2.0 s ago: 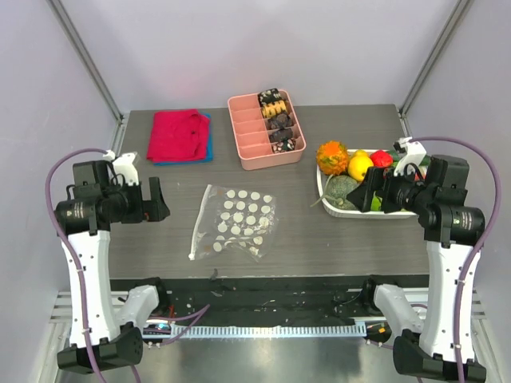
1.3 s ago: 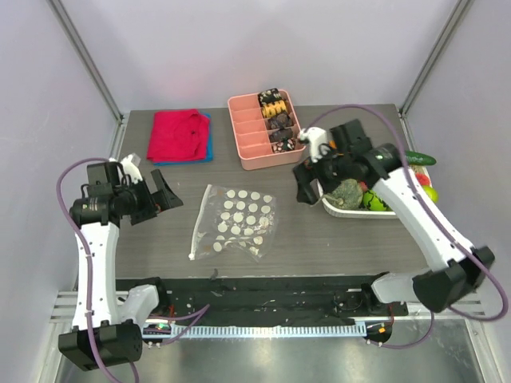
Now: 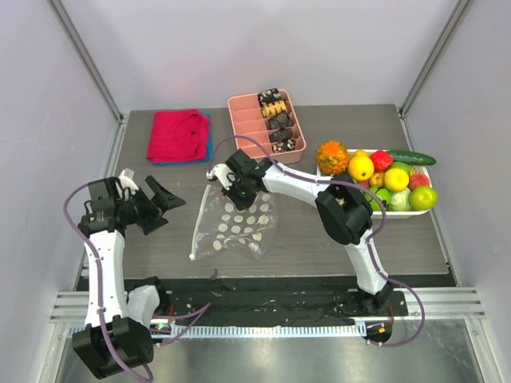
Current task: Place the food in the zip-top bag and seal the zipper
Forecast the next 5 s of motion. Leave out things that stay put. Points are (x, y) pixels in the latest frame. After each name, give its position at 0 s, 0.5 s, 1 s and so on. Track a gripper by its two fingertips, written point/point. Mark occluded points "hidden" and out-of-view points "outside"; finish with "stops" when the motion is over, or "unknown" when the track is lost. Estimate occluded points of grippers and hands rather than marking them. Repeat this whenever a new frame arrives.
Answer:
clear dotted zip-top bag: (234, 223) (235, 223) (232, 213) (227, 200) (230, 207) (228, 206) (217, 198) (199, 186) (211, 196) (216, 197) (219, 203)
left gripper: (185, 203)/(168, 222) (187, 202)/(171, 221) (185, 196)/(174, 210) (181, 188)/(175, 194) (182, 194)/(188, 204) (197, 209)/(203, 217) (197, 208)/(198, 212) (194, 197)/(194, 201) (226, 198)/(225, 202) (235, 196)/(233, 199) (236, 189)/(226, 193)
right gripper: (231, 198)/(242, 210) (216, 180)/(236, 197) (224, 176)/(239, 188) (241, 176)/(246, 180) (248, 184)/(249, 186) (247, 182)/(248, 184) (240, 162)/(235, 180) (241, 169)/(261, 178) (244, 185)/(258, 192) (244, 196)/(247, 200) (241, 203)/(242, 207)

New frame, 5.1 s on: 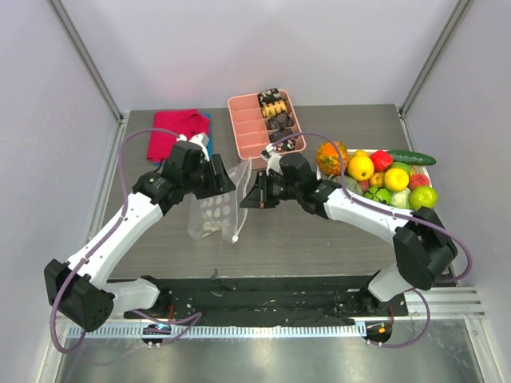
clear dotted zip-top bag: (220, 204) (220, 205) (224, 204) (225, 203) (213, 203) (211, 203) (210, 204) (209, 205) (209, 205) (209, 205) (214, 206)
netted green melon with stem: (343, 193) (343, 193) (343, 193) (343, 193) (343, 193) (343, 193) (343, 193) (343, 193) (342, 193) (340, 193) (326, 194)
left gripper: (236, 188)/(225, 192) (240, 193)/(230, 197) (226, 198)/(224, 201) (213, 199)/(211, 201) (218, 195)/(216, 198) (219, 194)/(218, 197) (220, 196)/(218, 199) stops
right gripper: (240, 204)/(241, 207) (238, 205)/(239, 208) (248, 204)/(249, 207) (276, 196)/(280, 202) (311, 176)/(324, 188) (324, 193)/(344, 213) (326, 198)/(346, 217) (326, 196)/(346, 213) (329, 198)/(345, 210) (330, 195)/(345, 205) (322, 189)/(331, 194)

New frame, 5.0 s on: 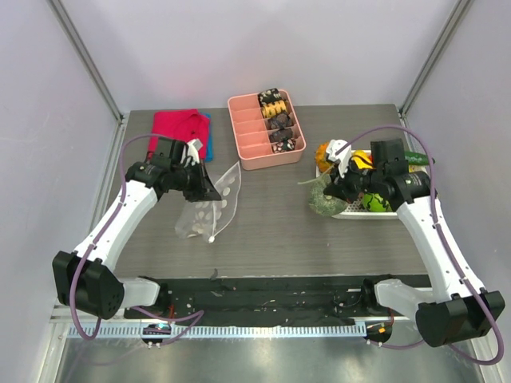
clear dotted zip-top bag: (212, 205) (235, 211) (243, 208) (239, 211) (237, 212) (252, 166) (246, 195) (244, 194) (242, 185) (241, 184) (240, 190)
netted green melon with stem: (327, 196) (312, 169) (247, 171) (260, 172) (266, 179) (254, 233) (257, 234) (247, 198) (243, 185) (248, 185) (258, 190)
left gripper: (221, 198)/(220, 200) (242, 199)/(240, 203) (252, 199)/(250, 201) (249, 194)/(248, 196) (246, 189)/(245, 192) (247, 187)/(246, 190) (244, 185)/(244, 188) (238, 182)/(238, 185) (232, 171)/(232, 174) (236, 165)/(236, 167) (241, 175)/(241, 178)
right gripper: (323, 191)/(332, 196) (312, 162)/(320, 167) (255, 160)/(259, 164) (253, 187)/(256, 191) (260, 204)/(262, 207) (252, 234)/(255, 238) (255, 228)/(258, 231) (251, 194)/(254, 197) (248, 198)/(250, 201) (258, 204)/(260, 207) (271, 197)/(274, 200)

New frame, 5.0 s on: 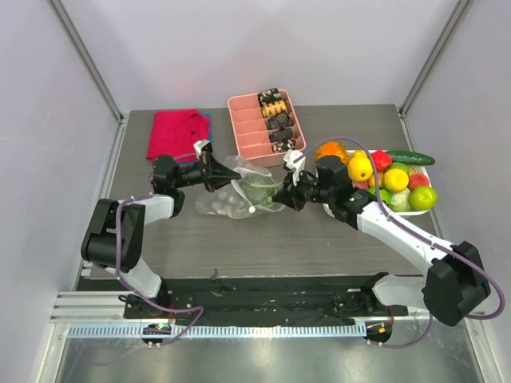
clear dotted zip-top bag: (240, 190) (243, 201) (246, 204) (244, 206) (246, 206) (261, 209) (264, 233) (266, 226) stops
netted green melon with stem: (258, 190) (255, 198) (250, 204) (239, 208) (243, 209) (271, 215) (270, 244) (268, 242) stops
yellow-green mango: (396, 180) (396, 180) (396, 180) (396, 180) (396, 180) (396, 180) (396, 180) (396, 180) (396, 180) (396, 180) (375, 160)
left gripper: (241, 175)/(241, 178) (241, 177)/(240, 180) (241, 177)/(241, 180) (241, 178)/(241, 180) (239, 183)/(239, 185) (230, 197)/(229, 200) (230, 225)/(228, 228) (240, 211)/(239, 214) stops
right gripper: (271, 197)/(274, 200) (260, 201)/(279, 208) (269, 204)/(291, 214) (271, 215)/(288, 220) (273, 208)/(273, 211) (281, 201)/(281, 205) (295, 209)/(297, 212) (350, 176)/(363, 184) (384, 187)/(400, 186) (384, 185)/(405, 181) (365, 168)/(382, 170)

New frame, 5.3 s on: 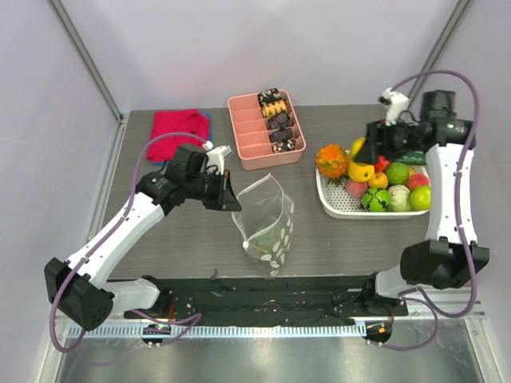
clear dotted zip-top bag: (266, 223) (265, 223) (258, 219) stops
netted green melon with stem: (266, 239) (263, 238) (255, 231) stops
yellow-green mango: (363, 149) (282, 173) (271, 211) (268, 212) (265, 212) (263, 213) stops
red bell pepper: (379, 161) hidden (381, 160) hidden hidden hidden hidden (371, 167) (369, 167) (369, 168) (365, 167)
right gripper: (354, 158)/(369, 164) (286, 170)/(282, 185) (272, 206)/(290, 214) (290, 199)/(309, 210) (309, 192)/(329, 205) (328, 185)/(349, 200) (345, 174)/(366, 192) (351, 161)/(373, 182) (349, 161)/(370, 181) (350, 161)/(371, 182) (355, 158)/(370, 180)

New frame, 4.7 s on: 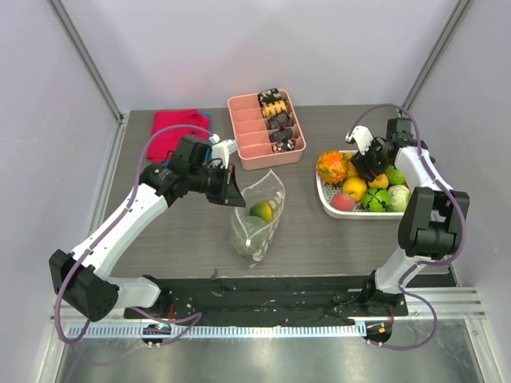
red bell pepper: (369, 168) (341, 171) (278, 182) (266, 209) (268, 211) (268, 211) (268, 211) (268, 211) (268, 211) (265, 213) hidden
small striped watermelon: (376, 200) (376, 200) (376, 200) hidden (376, 200) (376, 200) (376, 200) (377, 191) (300, 172) (261, 198) (258, 215)
right gripper: (352, 161)/(371, 180) (335, 162)/(345, 184) (281, 172)/(277, 195) (276, 202)/(298, 212) (351, 196)/(368, 203) (372, 203)/(387, 206) (364, 207)/(384, 201) (365, 197)/(384, 193) (304, 167)/(299, 188) (263, 189)/(263, 214) (253, 206)/(271, 215)

